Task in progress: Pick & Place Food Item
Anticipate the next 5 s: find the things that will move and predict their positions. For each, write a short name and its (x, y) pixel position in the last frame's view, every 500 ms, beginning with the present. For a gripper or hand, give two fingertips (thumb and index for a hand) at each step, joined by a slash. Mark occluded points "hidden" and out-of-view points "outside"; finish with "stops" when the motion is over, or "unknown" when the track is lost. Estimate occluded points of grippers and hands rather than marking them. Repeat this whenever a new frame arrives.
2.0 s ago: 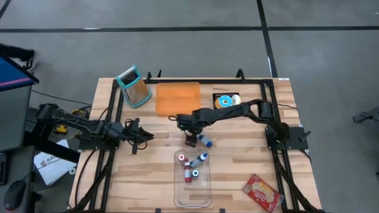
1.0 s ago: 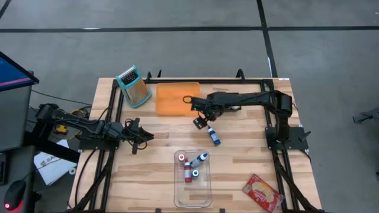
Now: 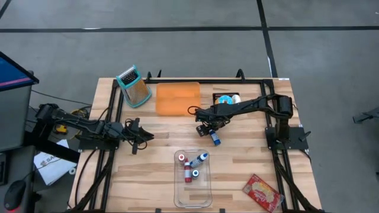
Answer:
blue bottle with white label: (214, 136) (216, 130) (218, 124) (216, 134) (204, 158) (202, 166) (203, 170) stops
robot's right gripper: (206, 133)/(214, 129) (209, 131)/(211, 130) (209, 114)/(210, 114) (212, 115)/(213, 115) (198, 143)/(199, 142) (203, 162)/(204, 161) (202, 162)/(203, 162) (209, 157)/(215, 151) (217, 146)/(221, 141) (203, 137)/(204, 132) (225, 132)/(225, 127)

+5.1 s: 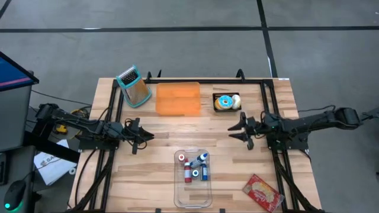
robot's left gripper: (154, 136)/(154, 137) (154, 136)/(154, 137) (154, 136)/(154, 137) (154, 136)/(154, 137) (154, 136)/(154, 137) (154, 136)/(154, 137) (154, 136)/(154, 137) (154, 134)/(154, 135) (145, 116)/(144, 117) (145, 120)/(144, 120) (154, 126)/(151, 127)
robot's right gripper: (228, 135)/(227, 130) (233, 135)/(232, 130) (237, 135)/(236, 130) (239, 134)/(238, 129) (239, 134)/(238, 129) (239, 134)/(238, 129) (239, 134)/(238, 129) (245, 122)/(242, 119) (276, 112)/(270, 108) (249, 132)/(249, 130) (253, 159)/(254, 156)

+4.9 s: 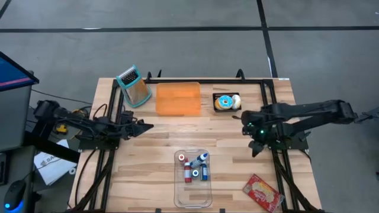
red food packet: (263, 193) (263, 193) (263, 193) (263, 195) (249, 190) (227, 163) (201, 121) (184, 102) (182, 100) (180, 95) (179, 91)
robot's right gripper: (254, 158)/(255, 155) (256, 169)/(258, 166) (256, 177)/(259, 173) (253, 184)/(256, 179) (250, 178)/(250, 178) (226, 151)/(226, 151) (202, 108)/(202, 108) (182, 90)/(182, 90) (179, 91)/(179, 91) (180, 72)/(180, 72) (177, 82)/(177, 82)

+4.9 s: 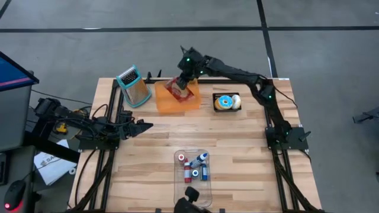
red food packet: (179, 90) (179, 96) (179, 99) (179, 99) (179, 99) (179, 99) (182, 102) stops
robot's right gripper: (178, 78)/(178, 78) (176, 85)/(177, 84) (187, 89)/(190, 86) (189, 96)/(191, 94) (193, 98)/(193, 98) (195, 103)/(195, 103) (197, 111)/(197, 111) (192, 95)/(192, 95) (213, 108)/(214, 106) (219, 127)/(219, 126) (213, 135)/(214, 134)

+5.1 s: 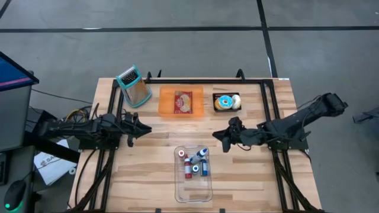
gloved hand: outside outside outside outside outside outside outside (1, 185)/(11, 181) (6, 185)/(20, 177) (5, 187)/(18, 179) (5, 189)/(17, 181)
robot's right gripper: (213, 134)/(214, 133) (216, 136)/(215, 135) (233, 133)/(232, 133) (239, 129)/(239, 129) (239, 132)/(239, 132) stops

